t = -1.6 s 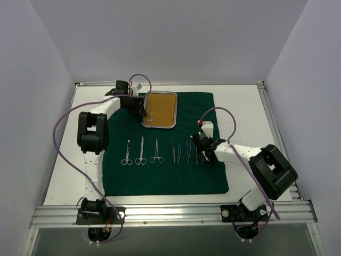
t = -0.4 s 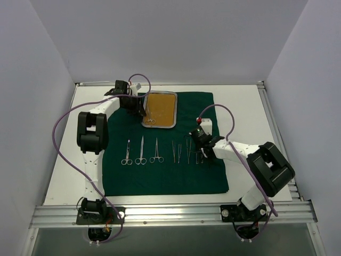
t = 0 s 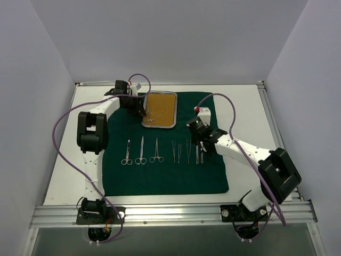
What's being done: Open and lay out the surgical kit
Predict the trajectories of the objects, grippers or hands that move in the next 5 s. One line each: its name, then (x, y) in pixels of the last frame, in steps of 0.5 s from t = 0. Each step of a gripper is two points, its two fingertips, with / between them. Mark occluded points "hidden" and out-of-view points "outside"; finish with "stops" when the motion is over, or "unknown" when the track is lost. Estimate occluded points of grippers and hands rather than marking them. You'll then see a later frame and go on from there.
robot's right gripper: (196, 138)/(199, 138) (159, 105)/(159, 105) (147, 112)/(147, 112) (146, 115)/(148, 115) (148, 115)/(148, 115) (149, 117)/(150, 117) (150, 117)/(150, 117) (154, 117)/(154, 117) (154, 114)/(155, 113) (154, 117)/(158, 116) (155, 115)/(155, 115)

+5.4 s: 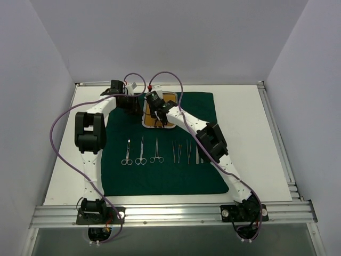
small ring-handled steel forceps: hidden hidden (120, 143) (118, 146) (117, 146) (117, 146) (117, 146) (118, 146) (116, 148) (114, 152) (114, 154)
robot's left gripper: (140, 114)/(144, 114) (140, 113)/(144, 112) (118, 100)/(122, 99) (108, 113)/(114, 112) (112, 133)/(123, 134) (116, 136)/(125, 135) (114, 146)/(122, 142) (115, 145)/(118, 144) (115, 146)/(117, 145) (114, 150)/(115, 150) (114, 152)/(115, 152)
robot's right gripper: (154, 113)/(154, 113) (154, 110)/(154, 110) (125, 132)/(125, 132) (124, 143)/(124, 143) (149, 122)/(153, 123) (170, 130)/(173, 131) (175, 130)/(178, 131) (176, 129)/(179, 130) (177, 129)/(180, 130) (179, 127)/(182, 128) (182, 128)/(186, 129)

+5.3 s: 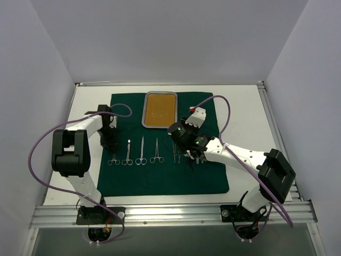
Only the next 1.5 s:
robot's left gripper: (114, 152)/(116, 152) (114, 150)/(117, 149) (111, 147)/(118, 147) (84, 126)/(95, 124)
robot's right gripper: (183, 127)/(187, 129) (182, 127)/(189, 129) (192, 121)/(206, 126) (239, 117)/(254, 124)

